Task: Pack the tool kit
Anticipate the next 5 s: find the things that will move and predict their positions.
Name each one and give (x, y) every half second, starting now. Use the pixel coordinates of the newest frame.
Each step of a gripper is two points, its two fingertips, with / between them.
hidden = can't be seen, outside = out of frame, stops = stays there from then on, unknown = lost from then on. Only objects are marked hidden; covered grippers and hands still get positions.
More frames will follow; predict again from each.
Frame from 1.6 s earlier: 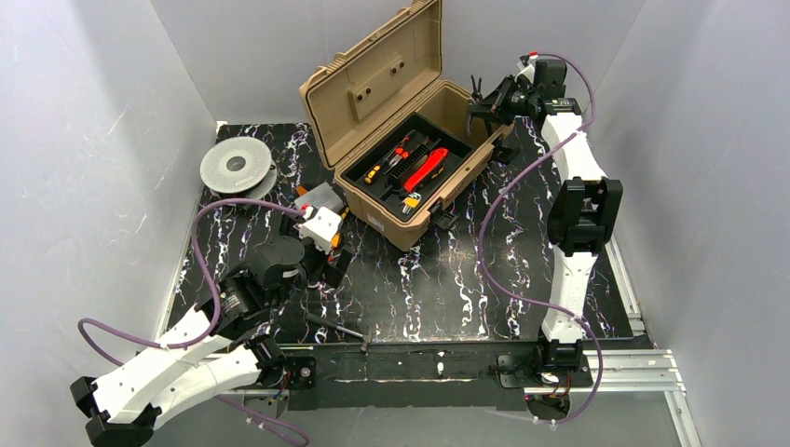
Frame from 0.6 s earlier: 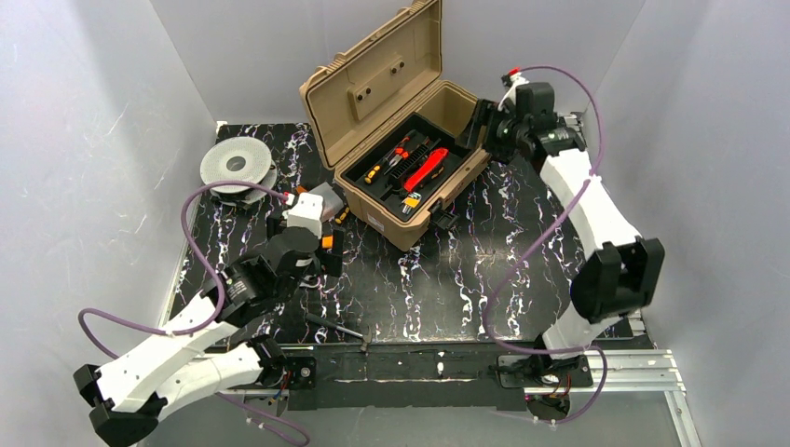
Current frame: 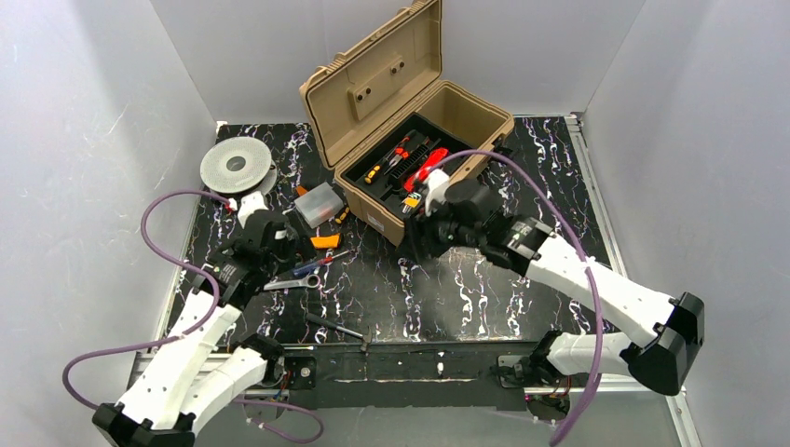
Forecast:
black-handled hammer: (338, 330) (338, 330) (338, 330) (342, 316) (366, 250) (413, 165) (429, 139) (415, 137) (396, 147) (393, 157) (394, 158)
robot's left gripper: (275, 260)/(311, 245) (261, 245)/(297, 228) (245, 240)/(285, 228) (236, 236)/(277, 225) (246, 233)/(286, 224) (264, 237)/(303, 231) (270, 240)/(308, 234) (274, 247)/(311, 242) (274, 249)/(310, 243) (276, 255)/(312, 247) (275, 270)/(307, 250)
robot's right gripper: (396, 251)/(416, 237) (364, 312)/(379, 292) (348, 334)/(360, 313) (353, 331)/(358, 323) (368, 316)/(368, 316) (389, 234)/(389, 234) (432, 164)/(433, 164) (423, 143)/(423, 143) (394, 141)/(394, 141) (384, 133)/(394, 157) (402, 137)/(420, 150)

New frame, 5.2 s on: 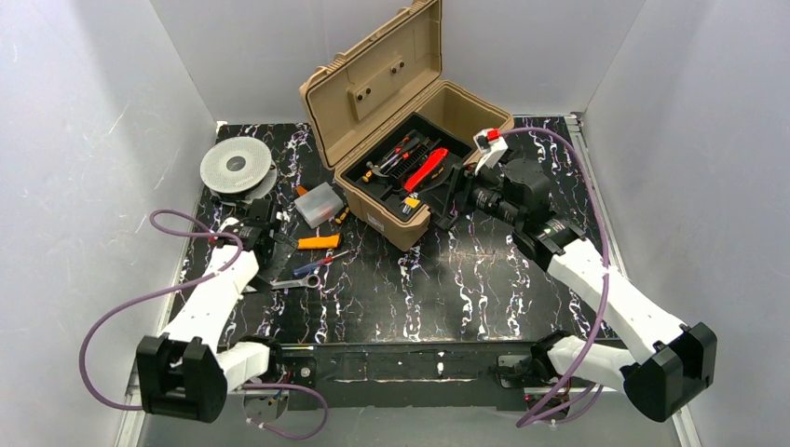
blue and red screwdriver: (321, 262) (321, 262) (322, 264) (324, 268) (336, 226) (384, 219) (392, 211) (405, 205) (446, 163) (457, 119) hidden
robot's left gripper: (273, 283)/(291, 257) (300, 272)/(307, 253) (308, 275)/(311, 264) (306, 265)/(307, 262) (318, 204)/(320, 202) (382, 205)/(383, 205) (390, 204)/(391, 205) (379, 204)/(392, 209) (323, 207)/(352, 208) (294, 222)/(328, 218) (289, 225)/(323, 218)
robot's right gripper: (419, 193)/(439, 187) (422, 200)/(442, 192) (424, 198)/(444, 191) (426, 199)/(446, 191) (395, 228)/(412, 213) (381, 233)/(395, 222) (382, 229)/(394, 219) (400, 213)/(403, 211) (462, 125)/(468, 125) (460, 88)/(466, 86) (453, 107)/(467, 103)

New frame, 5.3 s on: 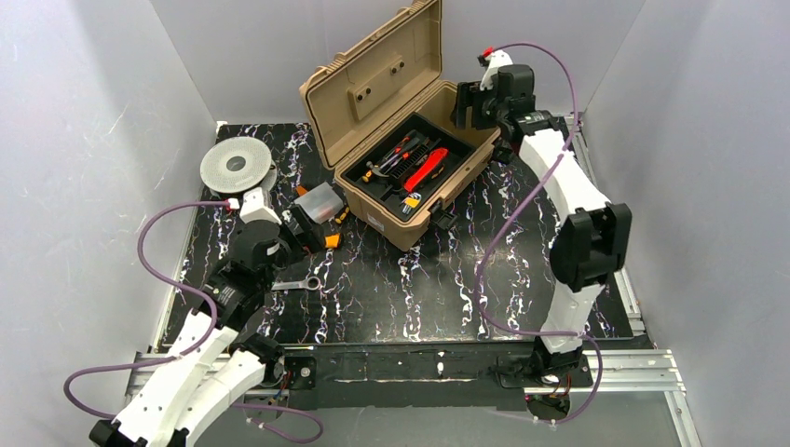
orange utility knife: (315, 243) (315, 243) (315, 243) (315, 243) (316, 251) (312, 228) (359, 200) (371, 204) (380, 206) (394, 185) (450, 149)
robot's left gripper: (291, 238)/(324, 227) (297, 251)/(322, 228) (302, 253)/(315, 221) (307, 263)/(317, 239) (315, 257)/(317, 251) (303, 217)/(307, 211) (367, 196)/(369, 197) (384, 201)/(386, 204) (387, 200)/(388, 203) (373, 196)/(386, 209) (341, 201)/(368, 207)
robot's right gripper: (451, 116)/(479, 113) (457, 165)/(482, 178) (470, 157)/(495, 172) (474, 157)/(499, 172) (475, 157)/(500, 172) (444, 173)/(464, 176) (390, 221)/(402, 205) (383, 228)/(391, 209) (379, 223)/(382, 216) (390, 202)/(396, 198) (450, 160)/(459, 162)

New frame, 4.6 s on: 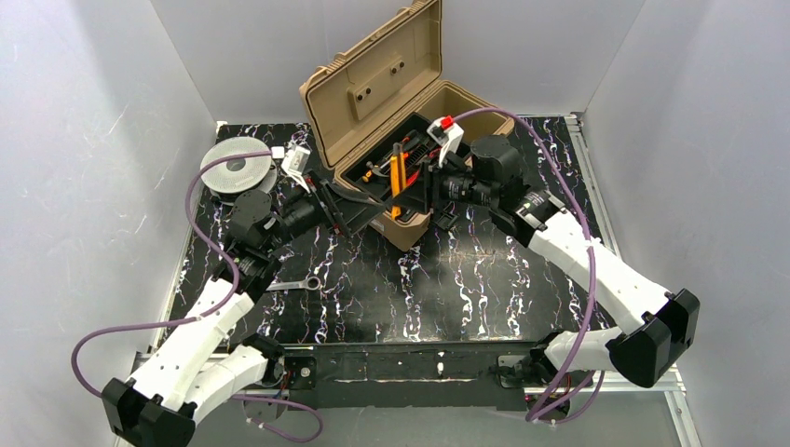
tan toolbox with hinged lid: (406, 133) (406, 133) (406, 133) (406, 133) (406, 133) (406, 133) (406, 133) (408, 135) (410, 136) (413, 140) (420, 148)
orange utility knife: (397, 180) (462, 142) (473, 104) (470, 116) (465, 129) (460, 137) (460, 137) (464, 141) (467, 145) (472, 152) (474, 155)
robot's left gripper: (368, 194)/(384, 206) (338, 202)/(366, 208) (316, 204)/(350, 206) (308, 198)/(344, 199) (296, 166)/(334, 165) (272, 107)/(310, 101) (263, 61)/(288, 47) (303, 73)/(311, 53) (319, 70)/(327, 53) (338, 81)/(346, 68) (360, 97)/(370, 88)
robot's right gripper: (395, 198)/(401, 194) (455, 157)/(464, 158) (476, 121)/(486, 119) (464, 117)/(482, 111) (465, 116)/(493, 112) (472, 146)/(495, 162) (464, 148)/(476, 168) (458, 164)/(463, 174) (458, 170)/(460, 175) (461, 187)/(463, 192) (474, 187)/(489, 207)

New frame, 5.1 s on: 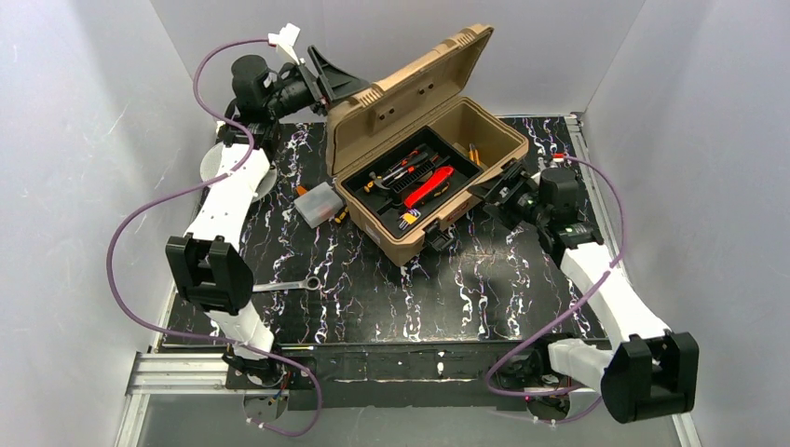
tan toolbox with hinged lid: (421, 149) (431, 174) (431, 174) (431, 174) (428, 182) (421, 202) (420, 215) stops
robot's left gripper: (359, 95)/(368, 86) (383, 131)/(395, 126) (353, 123)/(380, 124) (365, 140)/(392, 145) (372, 148)/(397, 153) (360, 184)/(384, 186) (361, 148)/(390, 158) (440, 162)/(464, 188) (485, 176)/(507, 201) (491, 186)/(513, 206) (490, 185)/(512, 204)
robot's right gripper: (471, 187)/(486, 206) (517, 193)/(534, 210) (509, 162)/(533, 179) (528, 112)/(549, 128) (511, 118)/(524, 131) (503, 146)/(516, 157) (526, 159)/(541, 176) (531, 211)/(531, 211) (502, 212)/(502, 212) (499, 199)/(499, 199) (501, 203)/(501, 203)

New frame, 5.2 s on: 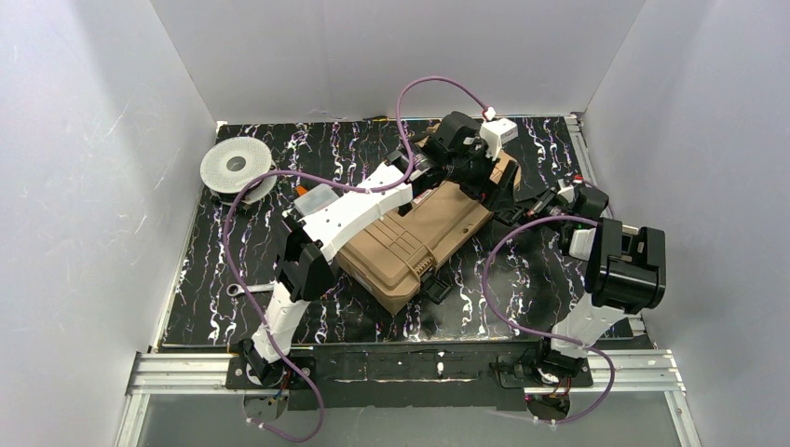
robot's left gripper: (490, 185)/(512, 204) (490, 185)/(512, 204) (489, 183)/(510, 202) (476, 173)/(499, 192) (470, 169)/(495, 189) (472, 166)/(496, 186) (472, 163)/(496, 184) (473, 162)/(498, 190) (475, 161)/(501, 188) (481, 152)/(508, 178) (482, 152)/(507, 179)
robot's right gripper: (501, 206)/(501, 206) (484, 222)/(484, 222) (492, 217)/(492, 217) (498, 216)/(499, 218) (499, 229)/(499, 229) (493, 208)/(493, 208) (493, 214)/(493, 214) (491, 214)/(491, 214) (495, 214)/(495, 214) stops

